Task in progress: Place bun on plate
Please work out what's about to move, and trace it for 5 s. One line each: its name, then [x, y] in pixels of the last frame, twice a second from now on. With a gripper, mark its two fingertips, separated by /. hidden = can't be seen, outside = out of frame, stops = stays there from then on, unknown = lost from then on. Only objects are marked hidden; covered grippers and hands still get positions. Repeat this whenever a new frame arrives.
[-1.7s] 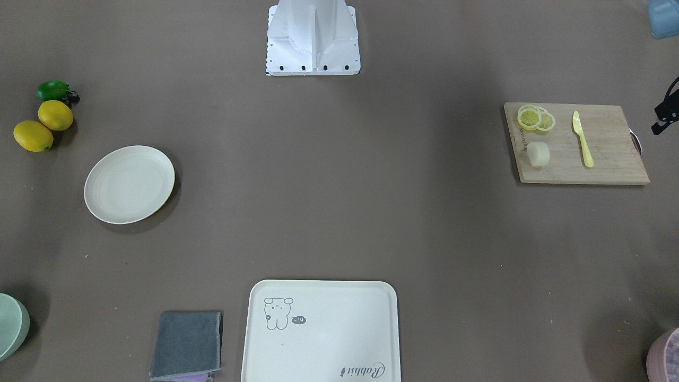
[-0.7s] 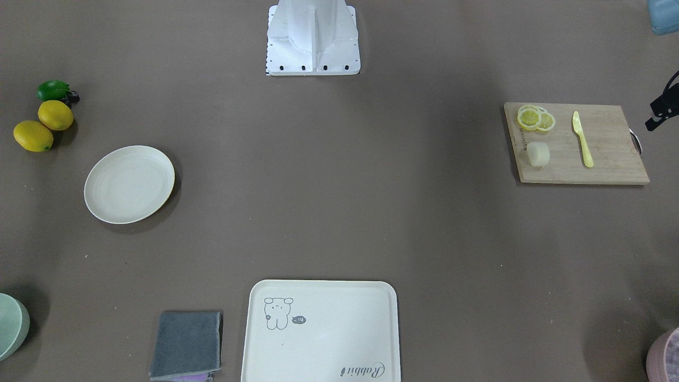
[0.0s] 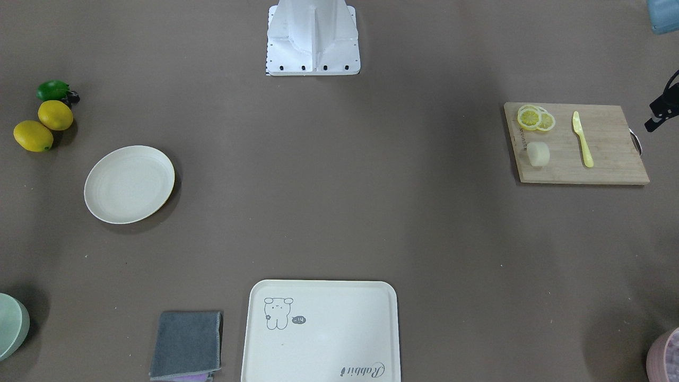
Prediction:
round white plate: [129, 185] [129, 185] [129, 185] [129, 185] [129, 185] [129, 185] [138, 183] [156, 180] [205, 173] [254, 166] [299, 160]
robot's left gripper: outside/[649, 128] outside/[646, 129] outside/[645, 129] [670, 136]/[629, 132] [646, 139]/[606, 136] [638, 140]/[599, 137] [631, 140]/[593, 137] [610, 141]/[574, 140] [591, 145]/[556, 146] [572, 151]/[538, 153] [559, 152]/[528, 154]
robot's right gripper: outside outside [16, 149]/outside [63, 153]/[22, 163] [87, 162]/[50, 170] [105, 179]/[74, 186] [105, 185]/[90, 188] [116, 187]/[113, 188] [180, 182]/[178, 182] [236, 167]/[234, 167] [265, 158]/[264, 158]

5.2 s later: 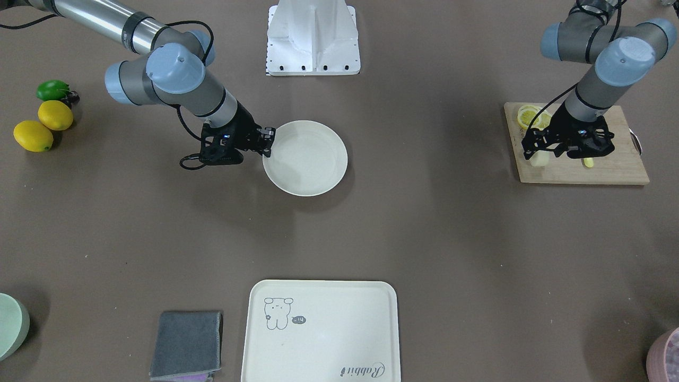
pale steamed bun: [538, 154] [538, 154] [535, 152] [515, 147] [449, 149] [382, 151] [335, 153] [324, 154] [313, 155] stops
robot's left gripper: [556, 152]/[527, 154] [550, 153]/[526, 154] [539, 154]/[531, 155] [522, 145]/[517, 145] [453, 146]/[448, 146] [374, 145]/[369, 146] [332, 153]/[326, 154] [317, 153]/[310, 154] [319, 151]/[305, 153] [329, 147]/[295, 152] [385, 142]/[348, 145]
robot's right gripper: [271, 155]/[269, 155] [274, 154]/[272, 154] [283, 153]/[267, 154] [261, 157]/[227, 160] [173, 169]/[137, 176] [91, 163]/[53, 173] [68, 158]/[30, 167] [66, 158]/[28, 168] [65, 159]/[27, 168] [62, 159]/[24, 168] [41, 161]/[1, 170]

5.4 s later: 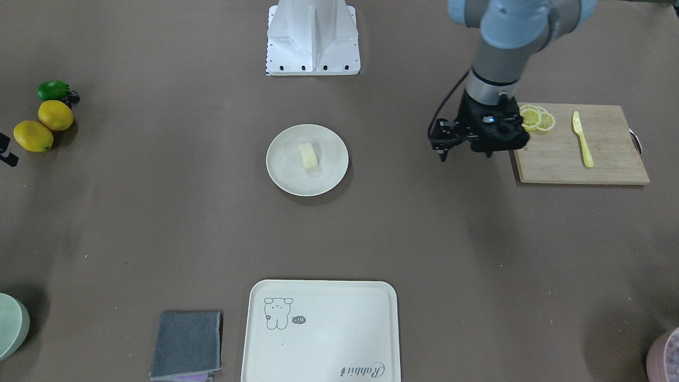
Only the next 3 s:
robot's left gripper: [483, 154]/[442, 157] [611, 155]/[566, 151] outside/[647, 134] outside/[660, 127] stops
robot's right gripper: [16, 164]/outside outside outside stops

